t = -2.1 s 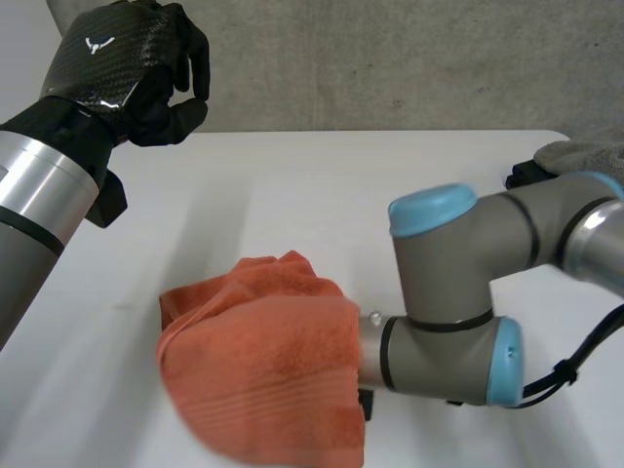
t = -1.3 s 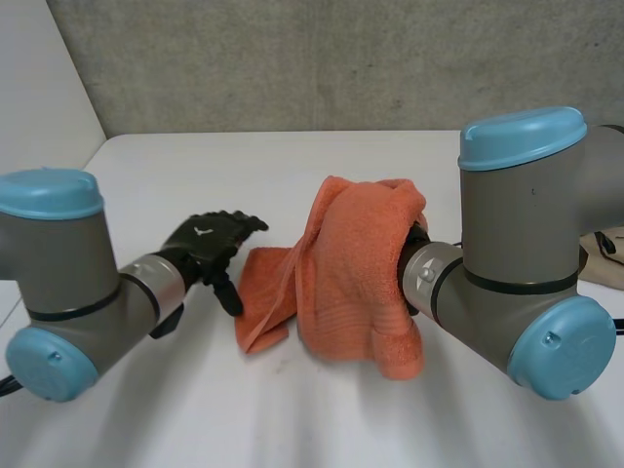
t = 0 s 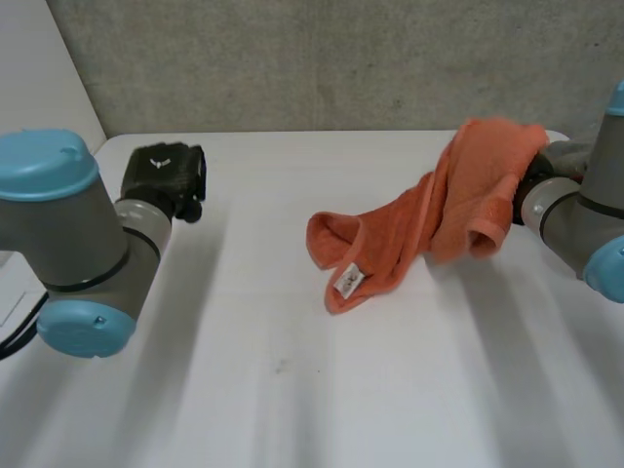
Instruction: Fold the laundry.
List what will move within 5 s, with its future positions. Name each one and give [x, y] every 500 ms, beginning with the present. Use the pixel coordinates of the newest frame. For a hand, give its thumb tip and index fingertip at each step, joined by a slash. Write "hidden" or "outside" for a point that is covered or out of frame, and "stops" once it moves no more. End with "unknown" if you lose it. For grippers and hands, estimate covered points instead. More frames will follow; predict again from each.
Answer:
orange towel: [434, 213] [371, 219] [385, 229] [382, 252] [382, 252] [385, 250] [403, 226] [399, 234] [382, 263] [376, 259] [365, 206]
left black robot hand: [195, 216]/[201, 198] [228, 231]/[233, 135] [224, 240]/[232, 139] [232, 241]/[242, 136] [284, 305]/[311, 212] [308, 317]/[323, 285] [261, 255]/[268, 184] [246, 259]/[256, 170] [252, 306]/[271, 214] [282, 338]/[292, 260] [263, 211]/[266, 187]
right black robot hand: [487, 175]/[478, 151] [382, 226]/[355, 203] [420, 269]/[372, 175] [418, 330]/[357, 259] [459, 235]/[406, 158] [449, 250]/[413, 226] [432, 199]/[406, 178] [436, 197]/[400, 158] [453, 227]/[393, 156] [415, 232]/[349, 182] [397, 146]/[368, 117]

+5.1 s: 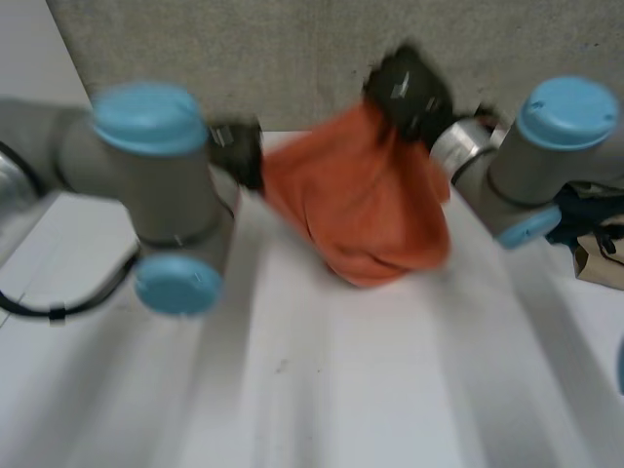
orange towel: [363, 195] [350, 219] [337, 242] [330, 248] [328, 241] [340, 231] [324, 143] [289, 117] [323, 258] [325, 261] [312, 222]
left black robot hand: [259, 185]/[261, 173] [219, 224]/[231, 184] [178, 262]/[200, 195] [164, 255]/[185, 195] [167, 216]/[179, 186] [145, 179]/[151, 166] [110, 159]/[113, 142] outside [151, 236]/[152, 222] [146, 240]/[147, 226] [133, 226]/[133, 212]
right black robot hand: [393, 129]/[371, 104] [423, 188]/[400, 162] [454, 247]/[429, 219] [468, 265]/[443, 235] [472, 256]/[448, 225] [492, 222]/[467, 193] [511, 108]/[490, 92] [492, 109]/[474, 97] [471, 258]/[431, 216] [446, 238]/[397, 191] [446, 185]/[425, 164]

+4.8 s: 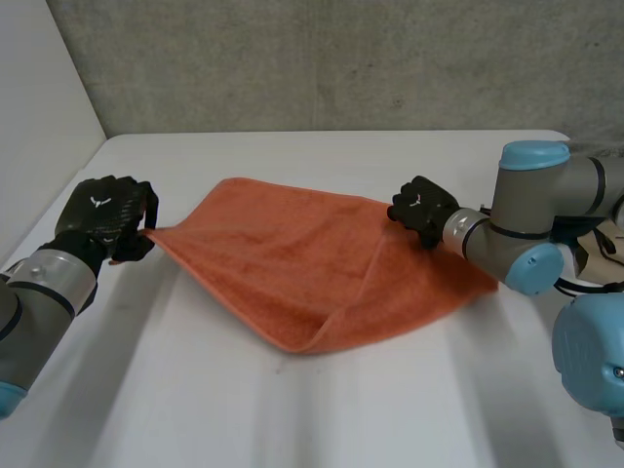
orange towel: [322, 261] [313, 204] [345, 253] [289, 71] [324, 210] [334, 237] [336, 242] [332, 241] [328, 299] [303, 188] [296, 105]
left black robot hand: [149, 241]/[150, 227] [117, 225]/[116, 209] [103, 240]/[105, 225] [37, 53]/[42, 40] [145, 218]/[147, 205] [149, 238]/[152, 224] [145, 241]/[148, 227] [135, 253]/[137, 238] [117, 308]/[124, 295] [130, 256]/[137, 241] outside
right black robot hand: [422, 239]/[393, 216] [487, 154]/[472, 133] [554, 211]/[533, 188] [555, 48]/[544, 31] [504, 212]/[487, 190] [507, 270]/[455, 226] [504, 286]/[455, 248] [509, 270]/[477, 244] [556, 299]/[526, 275] [540, 269]/[514, 245] outside

